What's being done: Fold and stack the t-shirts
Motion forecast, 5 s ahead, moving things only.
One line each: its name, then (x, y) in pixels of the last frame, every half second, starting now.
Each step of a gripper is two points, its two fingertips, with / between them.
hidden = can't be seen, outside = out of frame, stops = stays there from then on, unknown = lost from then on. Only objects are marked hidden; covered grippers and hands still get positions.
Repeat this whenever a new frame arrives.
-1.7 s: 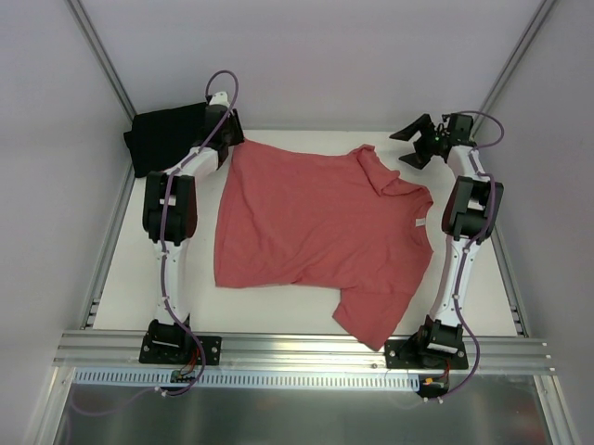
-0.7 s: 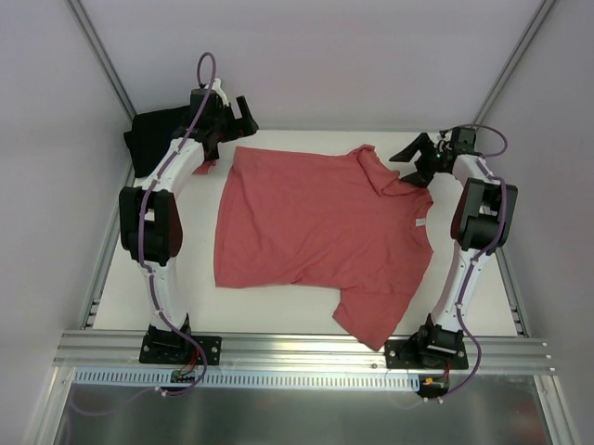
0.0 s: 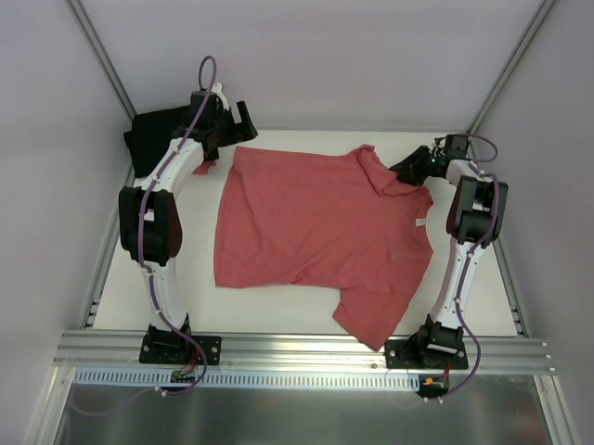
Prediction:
robot's left gripper: (230, 140)/(256, 133) (232, 140)/(258, 134) (236, 141)/(262, 136) (237, 143)/(263, 138) (240, 148)/(265, 141) (230, 150)/(254, 146) (228, 148)/(253, 146) (225, 153)/(248, 146) (232, 153)/(252, 144) (241, 153)/(253, 146) (247, 154)/(249, 153)
robot's right gripper: (390, 169)/(394, 175) (394, 159)/(394, 160) (407, 128)/(407, 128) (406, 134)/(406, 134) (406, 134)/(406, 134) (405, 142)/(405, 142) stops

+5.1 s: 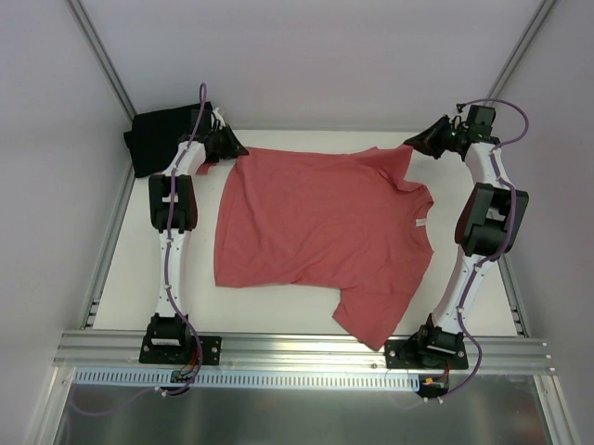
red t-shirt: (327, 228) (327, 228) (325, 228) (325, 233) (326, 239) (327, 243) (328, 246) (327, 245) (324, 241) (326, 244) (328, 246)
robot's left gripper: (248, 154)/(249, 153) (247, 154)/(248, 154) (245, 142)/(245, 142) (255, 151)/(255, 151) (251, 161)/(252, 161) (249, 175)/(250, 174) (240, 184)/(240, 184) (242, 184)/(243, 184) (255, 152)/(256, 152) (251, 168)/(252, 169) (253, 192)/(254, 192)
robot's right gripper: (406, 143)/(406, 143) (405, 143)/(405, 143) (404, 148)/(404, 148) (400, 168)/(400, 168) (388, 198)/(401, 217) (391, 187)/(404, 208) (390, 181)/(401, 203) (387, 185)/(398, 207) (383, 192)/(396, 215) stops

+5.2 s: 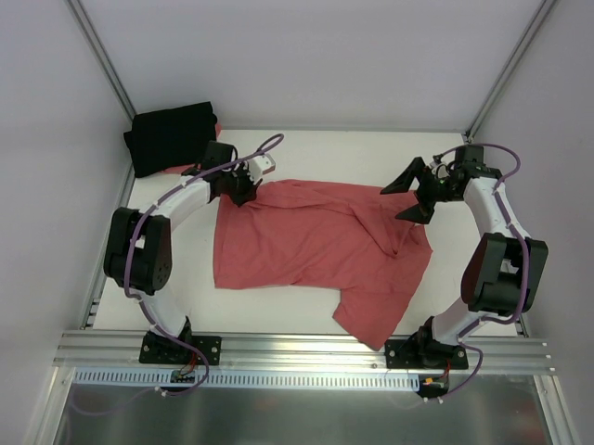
robot's left gripper: (255, 196)/(255, 197) (221, 198)/(240, 221) (209, 160)/(237, 165) (239, 138)/(259, 137) (223, 46)/(229, 49) (197, 41)/(199, 26) (142, 72)/(157, 70) (106, 83)/(135, 80) (179, 135)/(199, 133) (233, 184)/(251, 186) (265, 205)/(281, 210)
robot's right gripper: (381, 193)/(396, 216) (380, 193)/(395, 216) (377, 191)/(392, 214) (380, 165)/(399, 182) (404, 75)/(411, 94) (415, 59)/(413, 81) (426, 76)/(445, 96) (432, 99)/(462, 116) (402, 139)/(429, 155) (390, 161)/(415, 177) (388, 158)/(411, 173)

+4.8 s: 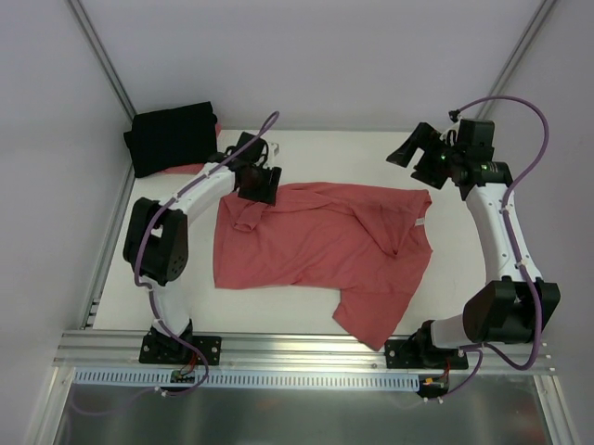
robot's left gripper: (259, 200)/(274, 203) (259, 206)/(274, 212) (256, 213)/(258, 214) (251, 211)/(252, 212) (227, 184)/(228, 184) (238, 188)/(239, 188) (224, 209)/(246, 223) (239, 196)/(272, 203) (253, 169)/(287, 175) (257, 163)/(291, 171) (258, 163)/(291, 172)
robot's right gripper: (389, 158)/(412, 174) (387, 157)/(409, 173) (386, 157)/(409, 172) (387, 157)/(408, 174) (385, 158)/(406, 175) (385, 160)/(405, 178) (386, 157)/(405, 176) (373, 183)/(392, 199) (354, 200)/(371, 214) (351, 193)/(365, 205) (357, 200)/(357, 200)

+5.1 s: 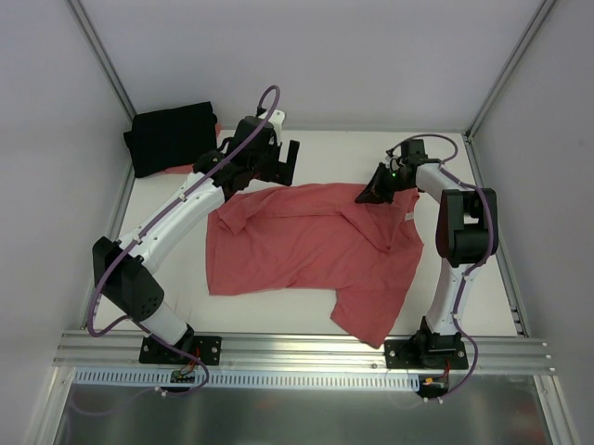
robot's right gripper: (356, 200)/(356, 200) (353, 196)/(372, 212) (357, 195)/(375, 211) (358, 198)/(365, 204) (356, 200)/(363, 206) (357, 199)/(364, 205) (363, 197)/(369, 203) (361, 196)/(368, 202) (357, 200)/(358, 200) (358, 209)/(358, 209) (353, 223)/(353, 223)

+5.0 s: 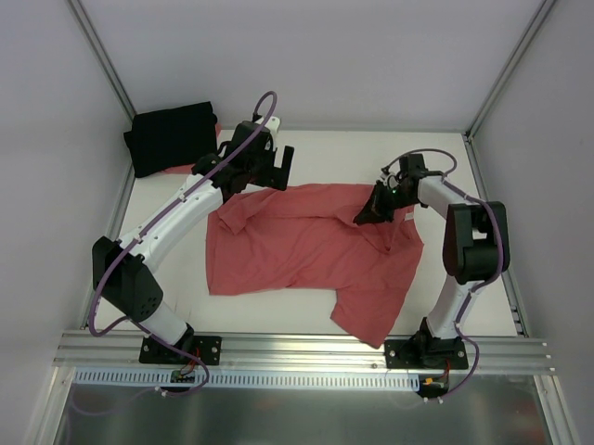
red t-shirt: (322, 248) (322, 248) (322, 248) (322, 248) (327, 247) (347, 234) (353, 229) stops
robot's left gripper: (252, 170)/(285, 178) (251, 171)/(284, 180) (244, 210)/(275, 214) (245, 192)/(277, 194) (247, 179)/(279, 181) (243, 181)/(275, 184) (236, 190)/(267, 190) (244, 207)/(269, 197) (255, 205)/(268, 199) (256, 197)/(262, 195) (248, 200)/(262, 196)
robot's right gripper: (354, 221)/(354, 221) (338, 225)/(358, 240) (351, 201)/(374, 212) (354, 199)/(378, 209) (361, 206)/(387, 215) (377, 189)/(403, 196) (383, 179)/(407, 190) (392, 156)/(416, 171) (392, 162)/(415, 178) stops

